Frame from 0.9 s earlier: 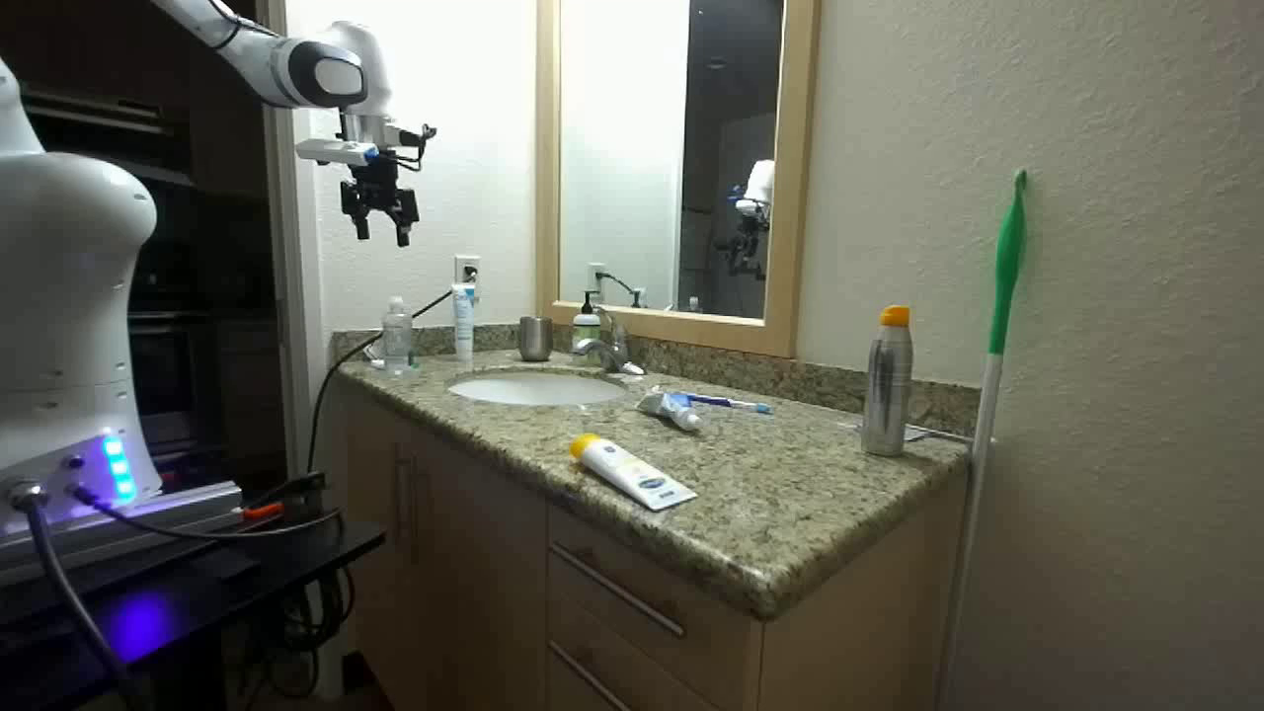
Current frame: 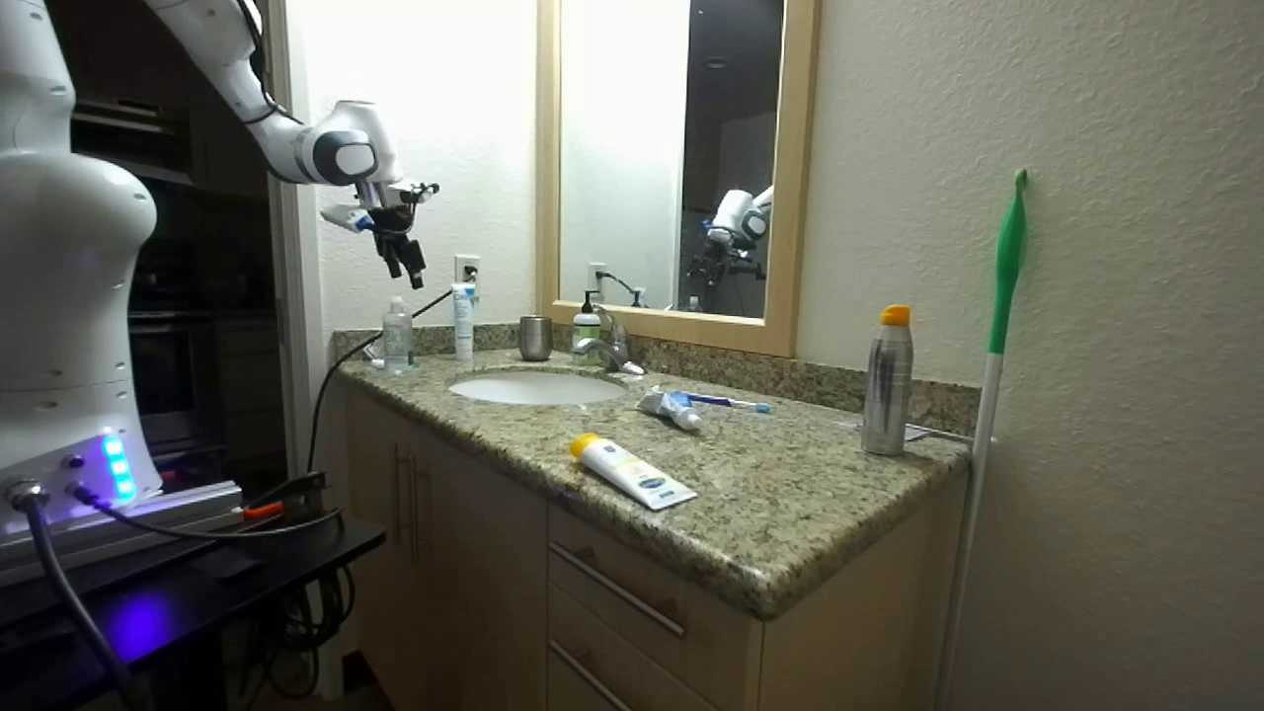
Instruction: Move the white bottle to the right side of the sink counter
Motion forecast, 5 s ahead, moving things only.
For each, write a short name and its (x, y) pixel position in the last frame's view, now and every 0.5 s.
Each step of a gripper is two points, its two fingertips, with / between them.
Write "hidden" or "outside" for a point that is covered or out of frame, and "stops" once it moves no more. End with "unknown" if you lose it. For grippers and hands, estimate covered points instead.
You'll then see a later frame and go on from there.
gripper: (419, 287)/(398, 277) (428, 287)/(414, 274) (459, 262)/(452, 249) (449, 256)/(441, 246) (461, 257)/(455, 249) (478, 287)/(470, 276) (473, 276)/(463, 265) (471, 278)/(462, 268) (468, 292)/(459, 280) (466, 298)/(460, 288) (462, 296)/(460, 294)

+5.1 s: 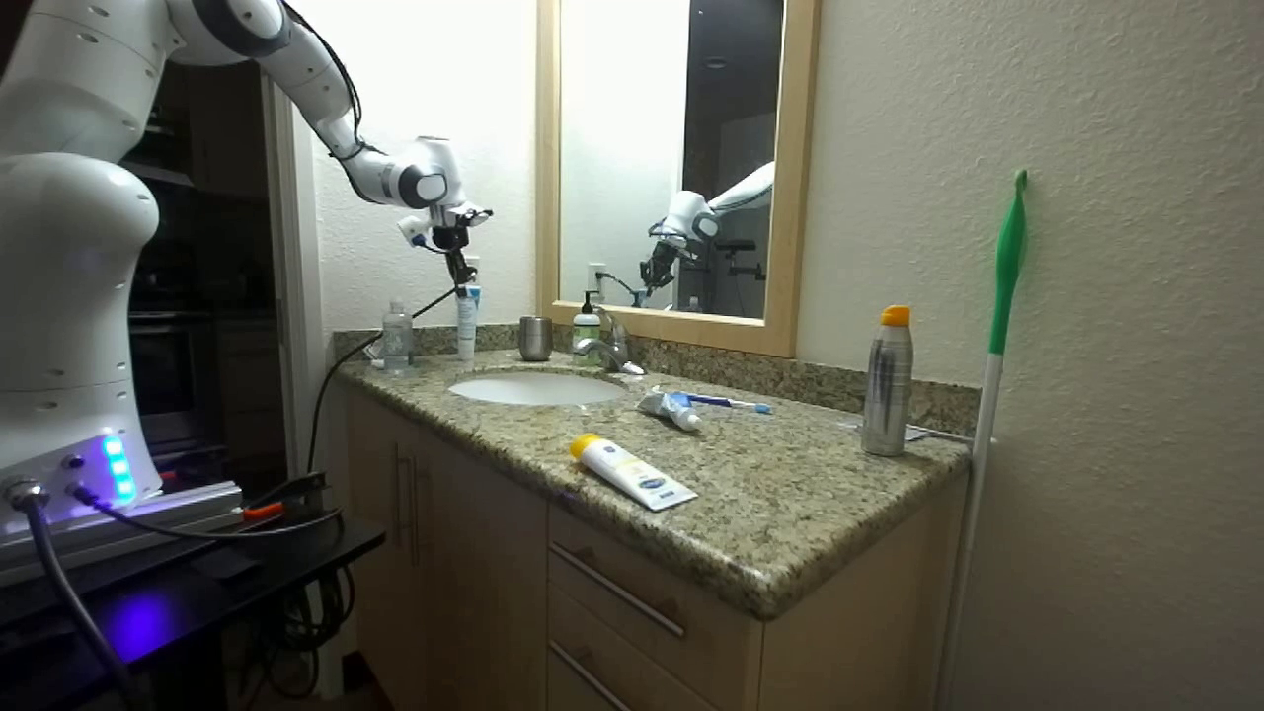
white and blue tube bottle: (468, 320) (496, 305) (525, 235) (565, 234) (605, 234) (645, 240) (680, 260) (703, 285) (730, 342) (717, 375) (700, 375)
gripper: (463, 296)/(462, 294) (491, 281)/(491, 280) (516, 205)/(516, 206) (531, 152)/(533, 153) (568, 186)/(570, 187) (647, 202)/(650, 202) (678, 215)/(681, 215) (697, 243)/(700, 243) (740, 293)/(744, 293) (711, 328)/(715, 327) (691, 326)/(693, 326)

